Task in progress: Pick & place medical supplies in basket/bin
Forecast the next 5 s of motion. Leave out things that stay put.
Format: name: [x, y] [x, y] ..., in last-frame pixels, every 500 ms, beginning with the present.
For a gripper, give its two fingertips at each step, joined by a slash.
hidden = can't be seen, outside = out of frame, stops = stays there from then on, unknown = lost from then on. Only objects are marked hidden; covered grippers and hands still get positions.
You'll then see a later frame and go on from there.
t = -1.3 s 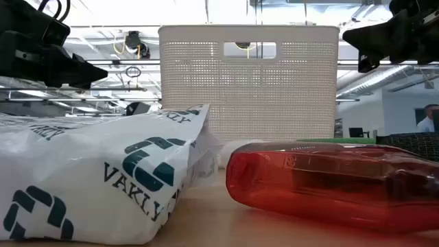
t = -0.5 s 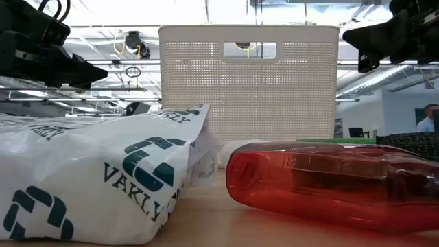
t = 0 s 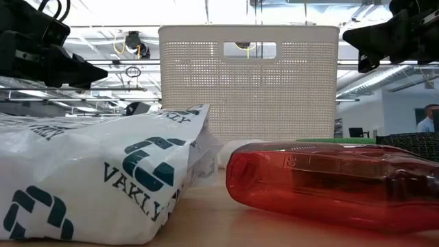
robot's left gripper: [108, 75]/[104, 74] [108, 75]/[104, 74] [108, 75]/[104, 74] [108, 75]/[104, 74] [109, 64]/[105, 61] [109, 48]/[106, 44] [140, 3]/outside outside outside outside [248, 42]/outside
robot's right gripper: [346, 57]/[346, 57] [346, 57]/[346, 57] [346, 57]/[346, 57] [346, 57]/[346, 57] [346, 56]/[346, 56] [345, 54]/[345, 54] [346, 46]/[346, 46] [345, 50]/[345, 50] [346, 53]/[346, 53] stops

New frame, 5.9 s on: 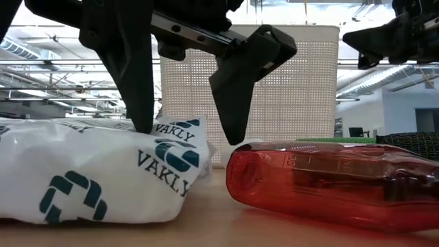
white Vakly plastic package: [96, 171] [104, 170] [125, 129] [119, 51] [64, 4] [71, 11] [113, 16] [169, 8] [235, 16] hidden hidden
robot's left gripper: [235, 142]/[151, 137] [201, 138]/[178, 136] [158, 57]/[157, 56] outside outside outside outside outside [244, 34]/[244, 34] [249, 102]/[249, 102] [248, 99]/[251, 98]

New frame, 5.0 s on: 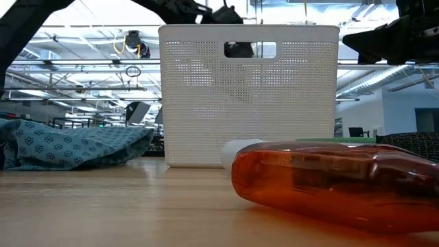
robot's left gripper: [248, 99]/[251, 98] outside outside [128, 40]/[128, 40] [127, 46]/[126, 45] [127, 42]/[127, 42] [127, 44]/[127, 43] [127, 47]/[127, 46] [127, 50]/[127, 50] stops
robot's right gripper: [345, 61]/[345, 61] [345, 61]/[345, 61] [345, 61]/[345, 61] [346, 63]/[346, 63] [347, 48]/[347, 48] outside outside outside outside outside outside

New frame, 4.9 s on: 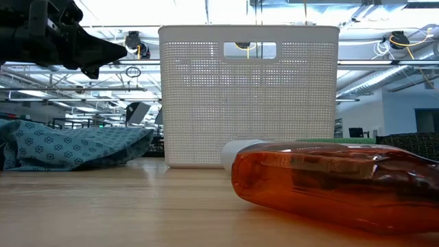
small orange item: hidden hidden [428, 3] hidden hidden hidden [237, 48] hidden hidden hidden hidden
robot's left gripper: [128, 51]/[126, 49] [128, 51]/[126, 49] [128, 51]/[126, 49] [127, 59]/[126, 57] [127, 59]/[126, 57] [129, 62]/[128, 60] [129, 64]/[128, 63] stops
robot's right gripper: outside outside outside/[404, 8] outside outside outside [236, 76]/[238, 77] [252, 119]/[252, 115] [260, 150]/[260, 147] [259, 140]/[260, 134] [250, 73]/[252, 74]

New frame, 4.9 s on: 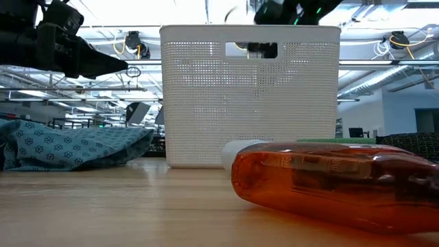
robot's left gripper: [129, 64]/[128, 64] [129, 65]/[128, 64] [129, 67]/[128, 66] [128, 68]/[127, 68] [129, 73]/[128, 72] [146, 40]/[145, 39] outside outside [330, 111]/[300, 100] [319, 174]/[279, 202] [315, 187]/[285, 206]
robot's right gripper: [254, 96]/[257, 95] [272, 1]/[271, 2] outside [334, 30]/[334, 30] [335, 43]/[335, 43] [335, 41]/[335, 41] [335, 36]/[335, 36] [336, 35]/[336, 35] [336, 34]/[336, 34] [335, 40]/[335, 40] [334, 44]/[334, 44]

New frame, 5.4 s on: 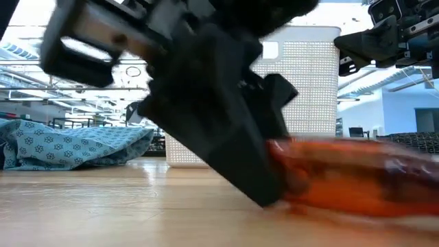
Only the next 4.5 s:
red translucent medicine bottle: [353, 177] hidden hidden hidden hidden [145, 2] hidden hidden hidden hidden
robot's left gripper: [298, 186]/[273, 194] outside outside [121, 10]/[117, 2] [123, 37]/[123, 33] [143, 12]/[148, 10] [216, 29]/[220, 28] [231, 89]/[234, 88] [227, 121]/[231, 119] [224, 136]/[228, 135]
robot's right gripper: [334, 46]/[334, 46] [334, 47]/[334, 47] [335, 47]/[335, 47] [335, 28]/[335, 28] [333, 17]/[333, 17] [330, 32]/[330, 32] stops

